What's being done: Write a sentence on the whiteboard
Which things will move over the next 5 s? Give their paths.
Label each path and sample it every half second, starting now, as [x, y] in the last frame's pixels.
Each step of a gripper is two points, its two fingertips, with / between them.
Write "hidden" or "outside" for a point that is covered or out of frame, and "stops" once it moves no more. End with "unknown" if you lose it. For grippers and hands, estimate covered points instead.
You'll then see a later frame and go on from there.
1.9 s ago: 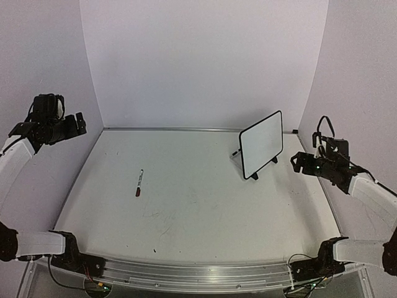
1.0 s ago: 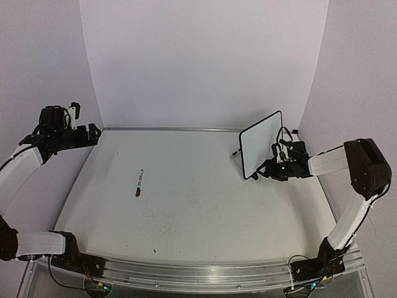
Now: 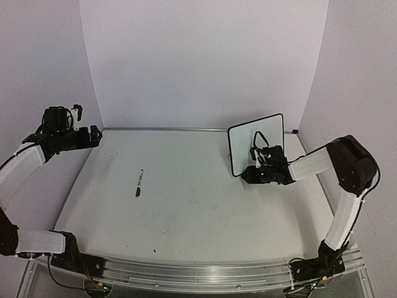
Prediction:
black-framed whiteboard: [256, 145] [257, 146] [254, 152] [246, 161] [238, 165] stops
white marker pen: [140, 182] [140, 182] [140, 182] [140, 182] [140, 182] [140, 182] [140, 182] [140, 182] [140, 182] [140, 184] [154, 182]
red marker cap: [138, 192] [138, 192] [138, 192] [138, 192] [138, 192] [138, 192] [138, 192] [138, 192] [137, 192] [137, 195] [147, 194]
left gripper: [101, 135]/[102, 133] [102, 137]/[103, 135] [102, 138]/[104, 136] [102, 138]/[104, 136] [102, 140]/[104, 138] [119, 158]/[120, 155] [134, 182]/[137, 177] [135, 192]/[141, 188] [135, 193]/[140, 191] [135, 195]/[139, 193] [146, 194]/[150, 192]
right gripper: [241, 178]/[243, 174] [239, 176]/[243, 174] [232, 183]/[236, 181] [216, 191]/[220, 190] [209, 195]/[214, 195] [186, 218]/[199, 214] [226, 194]/[233, 192] [245, 191]/[251, 189] [250, 192]/[255, 190] [244, 190]/[246, 187] [236, 176]/[237, 171]

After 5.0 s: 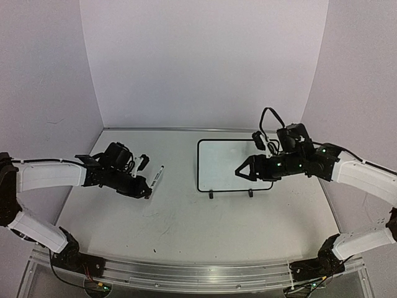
white marker pen: [155, 181] [190, 208] [203, 219] [204, 222] [204, 222] [204, 222] [206, 215] [204, 189] [198, 169] [196, 166] [195, 167]
red marker cap: [148, 194] [175, 219] [186, 230] [187, 232] [187, 232] [188, 233] [189, 227] [186, 196] [178, 171] [175, 168] [174, 169]
left gripper: [148, 194]/[151, 191] [176, 220]/[178, 217] [187, 232]/[189, 228] [188, 233]/[190, 230] [189, 233]/[190, 230] [189, 234]/[191, 230] [188, 229]/[190, 224] [182, 195]/[183, 191] [181, 176]/[181, 169] [178, 171]/[178, 166] [176, 171]/[176, 167]
right gripper: [236, 174]/[236, 170] [222, 195]/[218, 189] [215, 214]/[208, 207] [208, 226]/[202, 222] [204, 227]/[199, 222] [201, 225]/[198, 221] [201, 219]/[199, 216] [200, 192]/[199, 189] [193, 170]/[193, 167] [190, 167]/[190, 164] [189, 169]/[189, 165]

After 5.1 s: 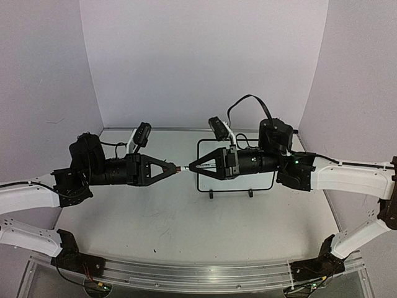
white marker pen: [195, 168] [202, 168] [225, 160] [235, 166] [233, 173] [234, 174] [235, 173] [236, 170] [236, 167] [231, 163] [227, 159]
red marker cap: [174, 169] [168, 173] [165, 186] [175, 231] [179, 237] [184, 247] [186, 251] stops
left gripper: [176, 171]/[176, 167] [170, 174]/[170, 170] [167, 187]/[168, 183] [178, 233]/[179, 230] [182, 239]/[183, 236] [181, 236]/[175, 231] [186, 215]/[179, 210] [195, 181]/[190, 178] [201, 159]/[197, 157] stops
right gripper: [189, 169]/[189, 165] [198, 169]/[198, 166] [219, 161]/[219, 158] [227, 167]/[228, 164] [224, 175]/[224, 171] [224, 176]/[224, 172] [226, 174]/[226, 171] [228, 170]/[229, 167] [228, 166]/[229, 164] [224, 162]/[226, 160] [220, 158]/[222, 155]

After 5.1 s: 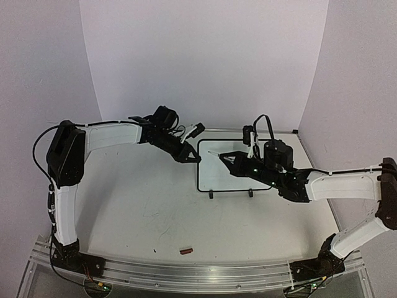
white marker pen: [226, 158] [223, 154] [220, 154] [219, 154] [220, 153] [225, 153] [223, 154] [223, 155] [223, 156] [221, 160] [220, 163]
right gripper: [219, 157]/[221, 155] [216, 153]/[218, 150] [213, 152]/[216, 150] [212, 152]/[214, 149] [214, 151]/[216, 149] [218, 151]/[220, 148] [217, 152]/[219, 149] [216, 153]/[218, 151] [216, 154]/[218, 152] [214, 159]/[216, 156] [213, 163]/[215, 160]

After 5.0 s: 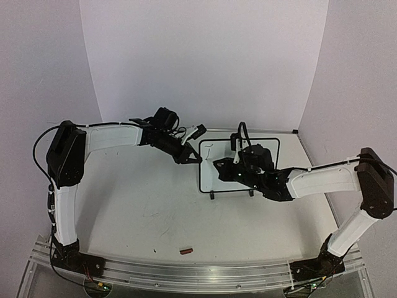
white marker pen: [220, 164] [221, 157] [227, 156] [226, 158] [227, 158] [225, 160] [225, 161] [226, 162] [228, 161] [228, 159] [230, 155]
right gripper: [213, 163]/[215, 161] [213, 156]/[216, 154] [220, 154]/[222, 151] [220, 156]/[222, 154] [221, 157]/[222, 154] [218, 158]/[220, 155] [219, 159]/[221, 157] [220, 160]/[222, 158] [221, 159]/[224, 157] [222, 157]/[224, 154] [223, 153]/[225, 150]

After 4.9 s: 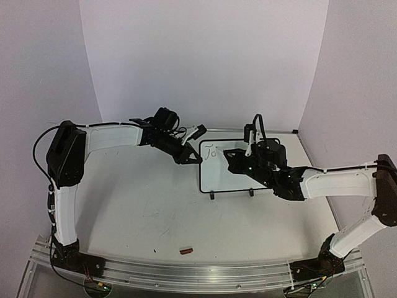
white marker pen: [230, 155] [230, 156] [230, 157] [231, 157] [231, 159] [232, 162] [235, 158] [235, 158] [234, 159] [231, 162] [228, 165]
right gripper: [223, 153]/[225, 150] [223, 154]/[225, 151] [223, 154]/[225, 152] [224, 155]/[226, 152] [225, 156]/[227, 154] [226, 160]/[228, 158] [229, 156]/[231, 153] [229, 155]/[231, 153] [228, 157]/[230, 154] [225, 161]/[227, 158] [221, 163]/[224, 161]

